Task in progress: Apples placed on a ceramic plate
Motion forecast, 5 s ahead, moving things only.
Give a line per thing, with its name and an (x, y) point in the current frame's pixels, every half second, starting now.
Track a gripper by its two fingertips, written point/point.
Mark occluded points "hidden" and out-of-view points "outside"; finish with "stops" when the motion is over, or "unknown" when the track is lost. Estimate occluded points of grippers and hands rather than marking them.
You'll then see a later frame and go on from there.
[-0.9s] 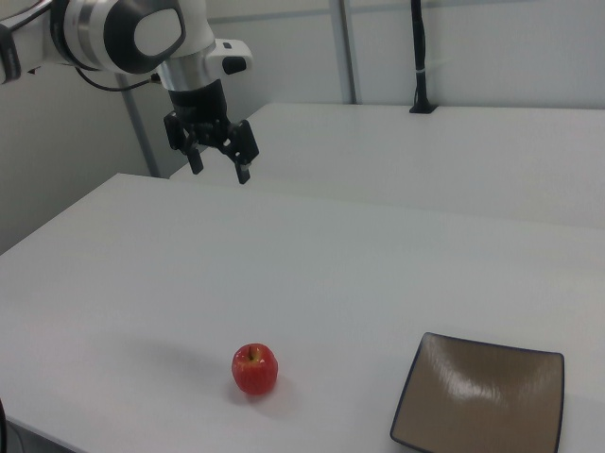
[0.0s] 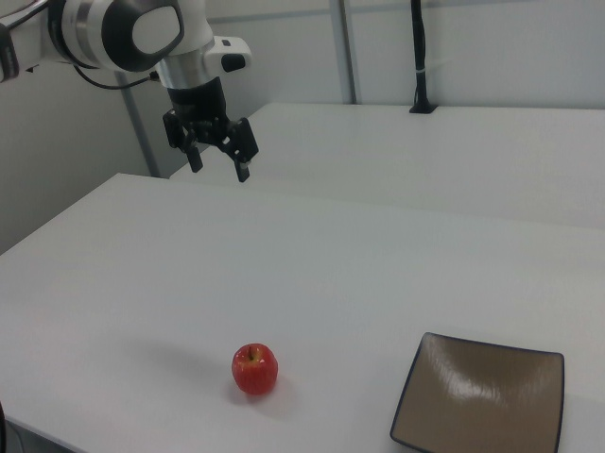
red apple: (254, 369) (254, 369) (254, 369) (254, 369) (254, 369) (254, 369) (254, 369) (255, 369) (255, 369) (250, 334) (240, 276)
gripper: (244, 179)/(201, 171) (238, 198)/(192, 192) (223, 230)/(174, 225) (234, 274)/(184, 273) (247, 309)/(195, 309) (265, 339)/(214, 344) (277, 357)/(228, 365) (282, 375)/(233, 383) (280, 380)/(241, 388) (278, 359)/(238, 366) (263, 285)/(221, 288)

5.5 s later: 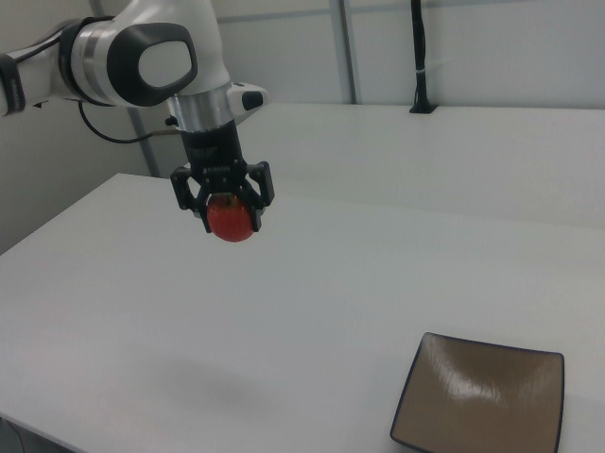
red apple: (231, 216) (316, 243) (398, 275) (458, 341) (463, 361) (468, 381) (471, 390) stops
gripper: (257, 230)/(215, 231) (313, 230)/(268, 234) (432, 288)/(383, 293) (486, 355)/(437, 360) (498, 388)/(450, 394) (501, 401)/(442, 408) (495, 337)/(434, 342) (387, 225)/(335, 221) (249, 179)/(210, 165) (206, 175)/(167, 164) (231, 173)/(188, 166)

